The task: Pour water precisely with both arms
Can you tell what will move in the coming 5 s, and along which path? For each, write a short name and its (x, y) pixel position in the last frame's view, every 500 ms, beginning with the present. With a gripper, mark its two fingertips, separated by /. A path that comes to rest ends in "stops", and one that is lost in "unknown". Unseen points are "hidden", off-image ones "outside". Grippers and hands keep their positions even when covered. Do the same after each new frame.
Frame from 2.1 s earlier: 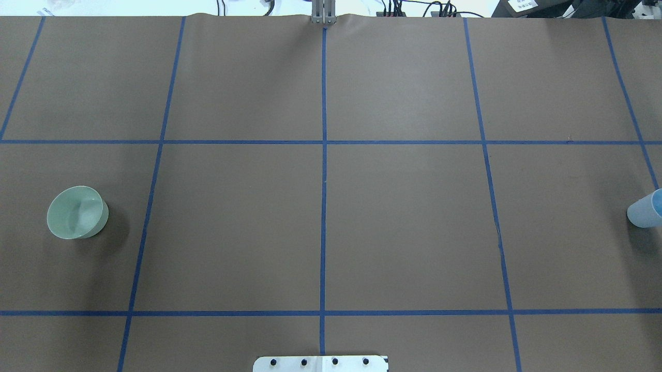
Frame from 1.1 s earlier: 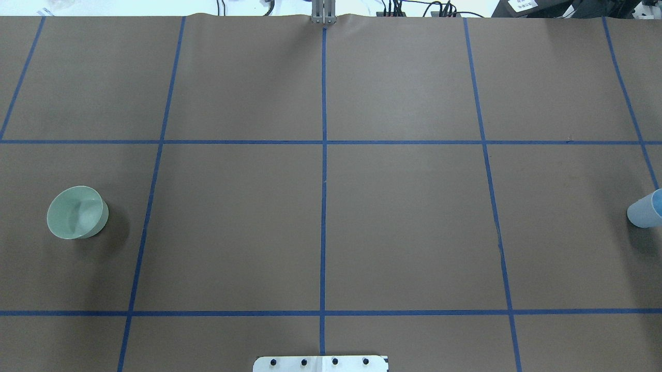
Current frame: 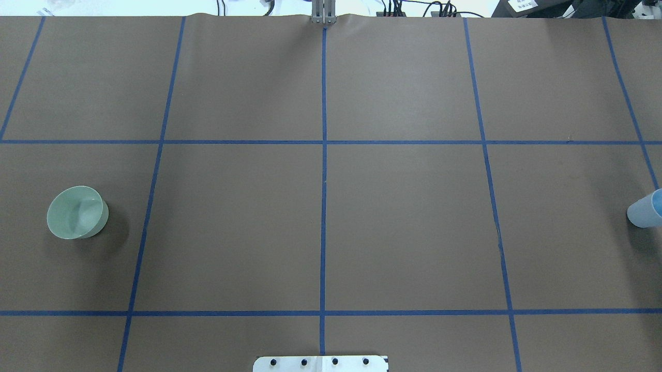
pale green bowl: (78, 213) (78, 213) (78, 213) (78, 213) (78, 213) (78, 213) (90, 211) (144, 189) (244, 176) (307, 183) (318, 189)
robot's left gripper: outside outside outside outside/(19, 179) (34, 200)/(66, 205) (54, 208)/(68, 211) (71, 205)/(71, 206) (119, 181)/(119, 181) (222, 173)/(223, 173) (287, 182)/(288, 182) (297, 189)/(298, 189)

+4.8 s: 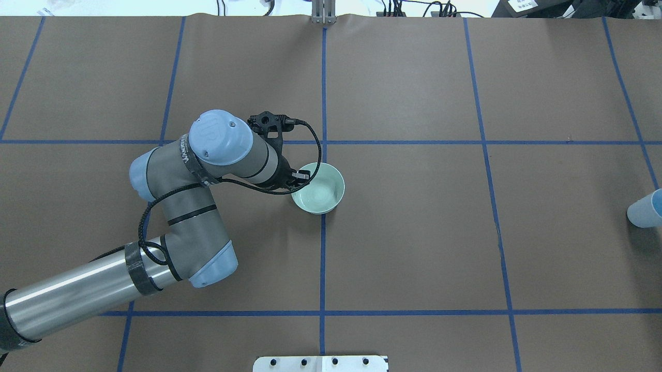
robot's left gripper: (295, 186)/(296, 186) (290, 190)/(311, 191) (259, 173)/(299, 174) (153, 138)/(193, 150) (1, 90)/(40, 111) outside outside stops
robot's right gripper: outside outside outside outside (657, 169)/outside (621, 176)/outside (621, 189)/outside (617, 199)/outside (629, 200)/outside (632, 205)/outside (636, 206)/outside

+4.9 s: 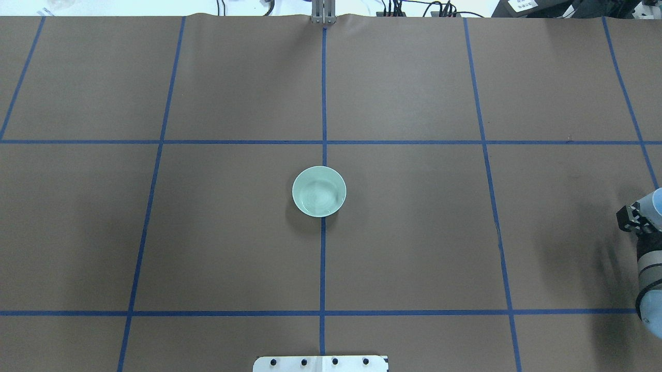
light blue cup: (648, 209) (648, 209) (652, 208) (657, 203) (657, 188) (640, 163) (585, 139) (508, 129) (429, 141) (389, 168) (378, 180)
robot's right gripper: (635, 206)/outside (633, 203)/outside (643, 200)/outside (651, 192)/outside outside (637, 156)/outside (570, 131)/(601, 140) (493, 128)/(524, 130) (414, 147)/(444, 137) (373, 181)/(396, 161) (361, 196)/(381, 173)

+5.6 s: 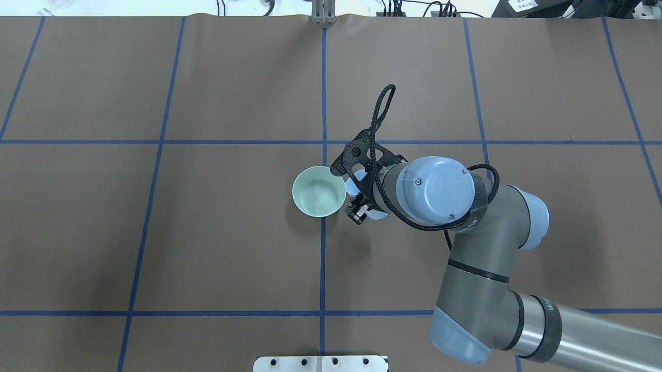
light blue cup: (366, 195) (359, 199) (354, 201) (352, 200) (344, 198) (342, 198) (340, 198) (338, 197) (336, 196) (332, 194) (326, 185)
robot's right gripper: (352, 201)/(372, 178) (341, 204)/(362, 180) (336, 203)/(357, 179) (334, 202)/(355, 178) (326, 200)/(347, 176) (327, 200)/(348, 177) (328, 201)/(349, 178) (328, 201)/(349, 177) (326, 201)/(347, 177) (317, 196)/(339, 174) (306, 189)/(331, 169)

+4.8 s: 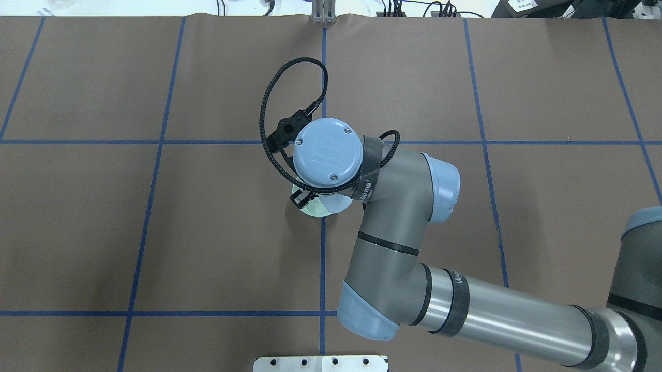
light blue cup: (329, 192) (321, 174) (334, 150) (375, 135) (433, 135) (495, 141) (535, 154) (551, 158) stops
robot's right gripper: (311, 193)/(334, 172) (303, 177)/(330, 159) (314, 148)/(345, 138) (356, 134)/(387, 129) (426, 136)/(457, 135) (483, 140)/(513, 140) (518, 152)/(548, 150) (533, 156)/(562, 155) (536, 151)/(575, 149) (548, 132)/(588, 130) (549, 111)/(587, 108)

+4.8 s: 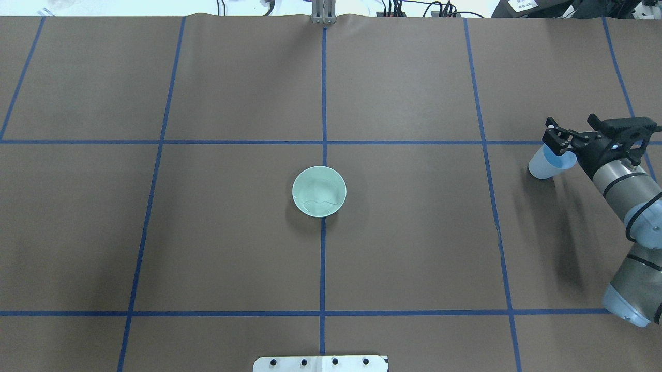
robot's left gripper: outside outside outside outside outside outside/(37, 94) (84, 102)/(126, 106) (159, 124)/(198, 131) (218, 165)/(257, 171) (258, 188)/(298, 185) (271, 189)/(307, 184)
robot's right gripper: (548, 120)/(587, 117) (569, 103)/(606, 99) (634, 99)/outside outside outside outside outside stops

